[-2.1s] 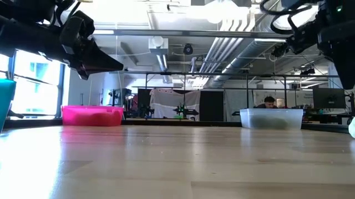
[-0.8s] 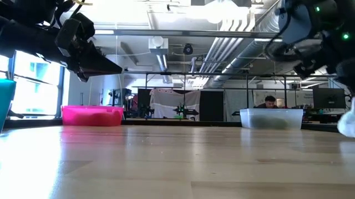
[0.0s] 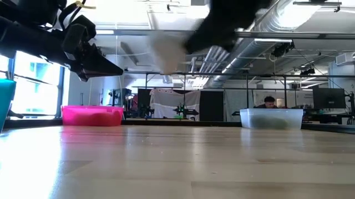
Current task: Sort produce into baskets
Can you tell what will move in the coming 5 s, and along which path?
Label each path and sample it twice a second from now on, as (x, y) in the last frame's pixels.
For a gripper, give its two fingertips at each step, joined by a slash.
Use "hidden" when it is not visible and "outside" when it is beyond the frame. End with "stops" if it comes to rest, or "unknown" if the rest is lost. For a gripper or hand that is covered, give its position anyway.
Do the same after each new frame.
robot's left gripper: (124, 73)/(124, 73) (125, 74)/(125, 74) (125, 74)/(125, 74) (125, 74)/(125, 74) (125, 73)/(125, 73) (125, 72)/(125, 72) (126, 69)/(126, 69) (126, 70)/(126, 70) (126, 71)/(126, 71) (124, 60)/(124, 60) (124, 56)/(124, 56)
robot's right gripper: (191, 52)/(191, 52) (42, 22)/(42, 22) outside outside/(18, 55) (92, 98)/(93, 98) (225, 88)/(225, 88) outside outside outside (327, 52)/(324, 60) (95, 20)/(98, 26)

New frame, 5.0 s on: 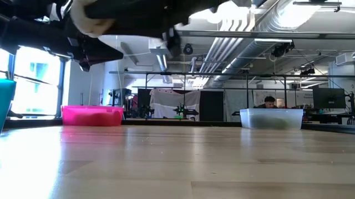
beige round produce: (93, 15) (13, 12) hidden hidden hidden hidden hidden hidden hidden hidden hidden
robot's left gripper: (124, 56)/(124, 56) (125, 57)/(125, 57) (125, 57)/(125, 57) (125, 57)/(125, 57) (121, 50)/(121, 50) (116, 45)/(116, 45) (116, 46)/(116, 46) (107, 44)/(107, 44) (97, 40)/(97, 40) (92, 48)/(92, 48) (94, 49)/(94, 49)
robot's right gripper: (95, 20)/(98, 26) (12, 10)/(20, 16) outside outside (12, 48)/(16, 49) (55, 65)/(55, 65) (146, 68)/(146, 68) (229, 61)/(229, 61) (256, 64)/(256, 64) (269, 71)/(269, 71) (269, 68)/(269, 68)

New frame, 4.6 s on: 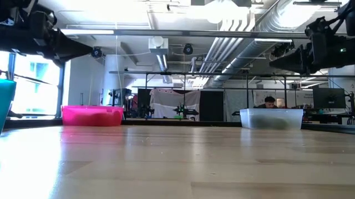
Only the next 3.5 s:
robot's left gripper: (92, 50)/(92, 50) (95, 52)/(95, 52) (97, 68)/(97, 68) stops

